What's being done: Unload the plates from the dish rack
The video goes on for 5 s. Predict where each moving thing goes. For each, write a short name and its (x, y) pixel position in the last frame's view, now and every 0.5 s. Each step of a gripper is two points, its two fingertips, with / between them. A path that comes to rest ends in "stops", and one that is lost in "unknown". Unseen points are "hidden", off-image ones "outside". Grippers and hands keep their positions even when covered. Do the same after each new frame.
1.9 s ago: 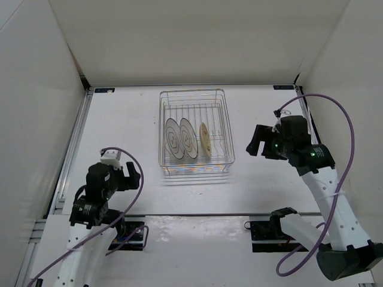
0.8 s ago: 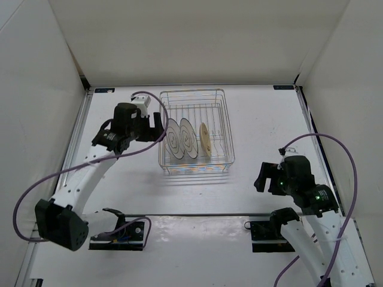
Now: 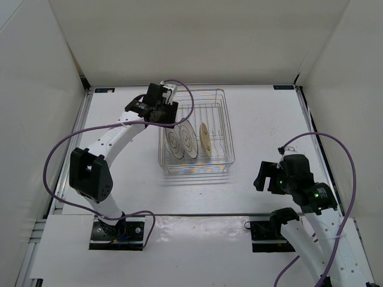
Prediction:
wire dish rack: (195, 132) (194, 132) (187, 135) (187, 135) (187, 135) (187, 135) (187, 135) (187, 135) (188, 134) (194, 124) (196, 121)
white plate with dark rim: (175, 139) (174, 139) (168, 132) (167, 113) (163, 153) (169, 188) (180, 207) (186, 205) stops
white plate with dark rim: (189, 138) (188, 138) (179, 141) (182, 141) (181, 141) (180, 141) (180, 141) (180, 141) (180, 140) (189, 127) (187, 124)
small beige plate: (205, 140) (205, 140) (197, 145) (197, 145) (197, 145) (197, 145) (197, 145) (197, 145) (197, 144) (202, 133) (204, 129)
robot's left gripper: (162, 122)/(174, 125) (164, 130)/(167, 131) (164, 120)/(165, 120) (159, 102)/(160, 103) (139, 135)/(140, 136) (156, 186)/(157, 186) (168, 198)/(169, 198) (169, 196)/(179, 194) (166, 191)/(182, 187) (179, 177)/(195, 172) (186, 170)/(202, 168)

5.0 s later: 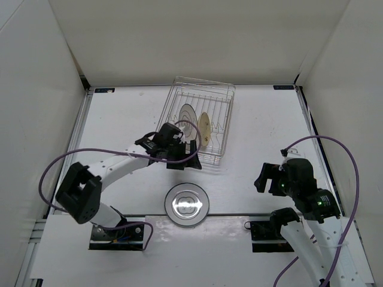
white plate with dark rim: (187, 204) (187, 204) (187, 204) (191, 204) (194, 196) (192, 190) stops
robot's left gripper: (185, 168)/(201, 168) (154, 191)/(170, 192) (163, 200)/(176, 199) (174, 198)/(177, 197) (178, 189)/(179, 189) (166, 179)/(181, 177) (159, 139)/(178, 141) (165, 124)/(183, 125) (175, 117)/(191, 122) (178, 119)/(183, 121) (185, 117)/(188, 118)

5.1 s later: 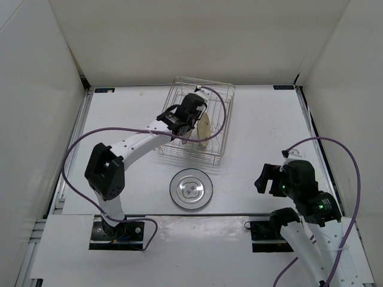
white plate with dark rim: (190, 124) (174, 131) (172, 125) (172, 126) (171, 126) (171, 125) (174, 122) (175, 119) (175, 123) (181, 146) (185, 176)
robot's left gripper: (186, 115)/(188, 116) (170, 100)/(170, 100) (156, 134)/(159, 134) (140, 137)/(157, 132) (144, 128)/(157, 122) (151, 121)/(159, 117) (155, 122)/(158, 120) (158, 122)/(158, 122) (153, 112)/(153, 111) (160, 151)/(160, 151) (166, 180)/(167, 180)

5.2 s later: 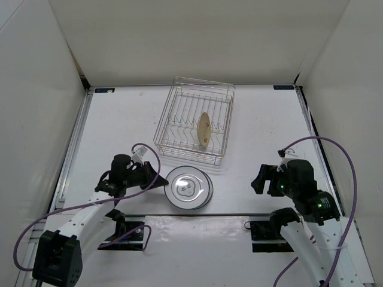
wire dish rack: (196, 121) (196, 121) (196, 121) (196, 121) (196, 121) (195, 120) (200, 122) (205, 124) stops
small beige plate: (204, 129) (204, 129) (204, 129) (204, 129) (204, 129) (202, 129) (205, 121) (188, 110) (158, 144) (145, 168) (146, 171)
robot's left gripper: (167, 182)/(168, 182) (169, 187)/(170, 187) (161, 178)/(175, 177) (162, 145)/(179, 146) (191, 122)/(208, 128) (197, 124)/(204, 128) (199, 118)/(199, 118) (184, 103)/(184, 103) (133, 150)/(134, 150) (133, 165)/(134, 164) (128, 187)/(141, 181)
robot's right gripper: (252, 183)/(271, 184) (252, 184)/(271, 184) (252, 183)/(271, 184) (252, 184)/(271, 184) (252, 183)/(271, 184) (252, 183)/(271, 184) (252, 183)/(271, 184) (253, 183)/(271, 184) (248, 165)/(266, 171) (238, 141)/(254, 149) (233, 126)/(242, 129)

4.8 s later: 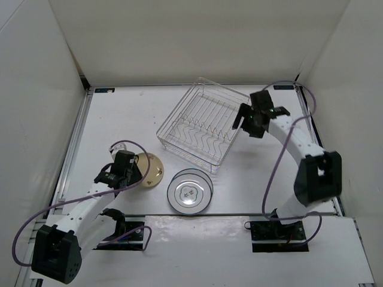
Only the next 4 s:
small beige plate: (148, 170) (143, 173) (141, 174) stops
robot's left gripper: (133, 178)/(140, 175) (124, 188)/(142, 181) (123, 193)/(141, 185) (123, 192)/(141, 185) (132, 183)/(150, 179) (157, 197)/(158, 197) (167, 195)/(168, 194) (164, 190)/(168, 190) (127, 162)/(148, 168)
robot's right gripper: (234, 128)/(250, 135) (236, 136)/(239, 137) (238, 132)/(240, 132) (238, 124)/(252, 123) (238, 144)/(238, 144) (234, 158)/(234, 158) (238, 161)/(238, 161) (238, 163)/(239, 162) (250, 163)/(271, 164)

